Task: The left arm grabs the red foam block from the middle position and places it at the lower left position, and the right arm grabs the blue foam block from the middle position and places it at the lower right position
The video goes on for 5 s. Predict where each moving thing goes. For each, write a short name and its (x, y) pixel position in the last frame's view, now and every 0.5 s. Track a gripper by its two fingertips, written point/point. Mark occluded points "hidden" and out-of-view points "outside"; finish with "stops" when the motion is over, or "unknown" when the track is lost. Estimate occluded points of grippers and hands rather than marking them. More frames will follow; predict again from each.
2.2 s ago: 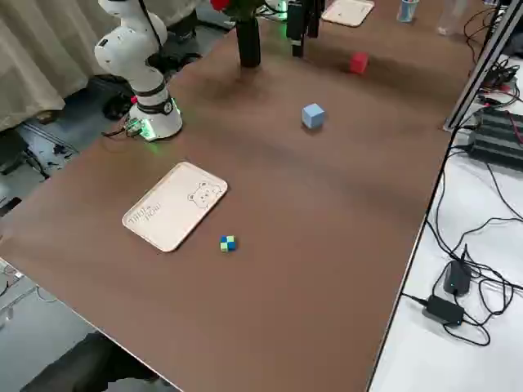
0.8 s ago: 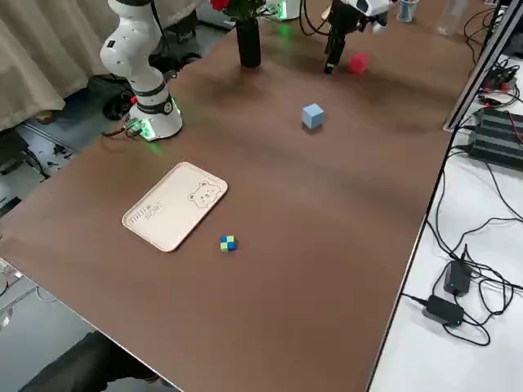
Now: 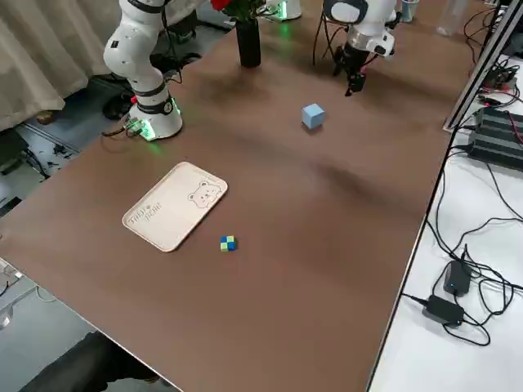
blue foam block: (313, 116) (313, 116) (313, 116) (313, 116) (312, 116) (313, 114) (316, 110) (316, 106) (306, 104) (279, 118) (224, 157)
red foam block: (358, 63) (358, 63) (358, 63) (359, 60) (366, 43) (369, 33) hidden hidden hidden hidden (355, 4)
robot's left gripper: (361, 54)/(368, 43) (363, 57)/(368, 47) (358, 62)/(364, 52) (356, 67)/(360, 58) (359, 64)/(362, 56) (374, 24)/(377, 16) (377, 6)/outside outside (355, 4)/outside (356, 4)/outside outside
robot's right gripper: (347, 95)/(336, 76) (341, 117)/(327, 101) (329, 122)/(315, 108) (324, 117)/(311, 103) (323, 118)/(309, 105) (322, 120)/(309, 108) (318, 121)/(311, 113) (329, 100)/(323, 89) (330, 97)/(326, 83) (272, 124)/(278, 109) (208, 155)/(219, 139)

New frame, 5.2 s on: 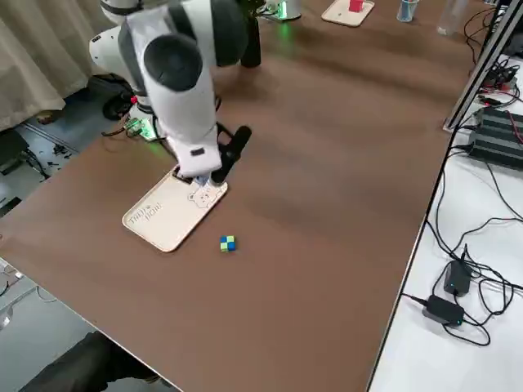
blue foam block: (202, 172) (195, 181) (189, 189) (186, 197) (183, 204) (180, 206) (176, 206) stops
robot's right gripper: (196, 175)/(207, 158) (187, 194)/(197, 178) (182, 190)/(191, 175) (181, 198)/(191, 183) (181, 212)/(190, 199) (173, 213)/(182, 200) (172, 212)/(180, 198) (166, 216)/(182, 192) (184, 204)/(199, 176) (254, 158)/(272, 135) (298, 99)/(309, 80)

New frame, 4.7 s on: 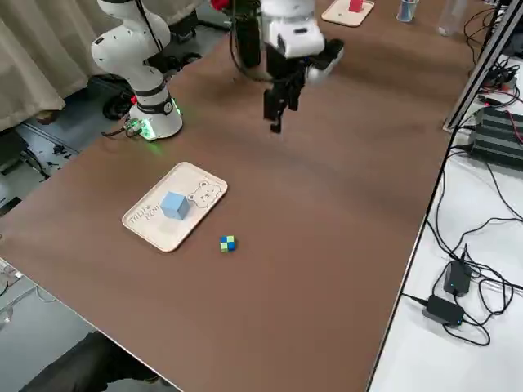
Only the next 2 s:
robot's right gripper: (276, 131)/(292, 111) (300, 87)/(314, 69) (294, 78)/(311, 61) (283, 78)/(304, 58) (282, 80)/(304, 60)

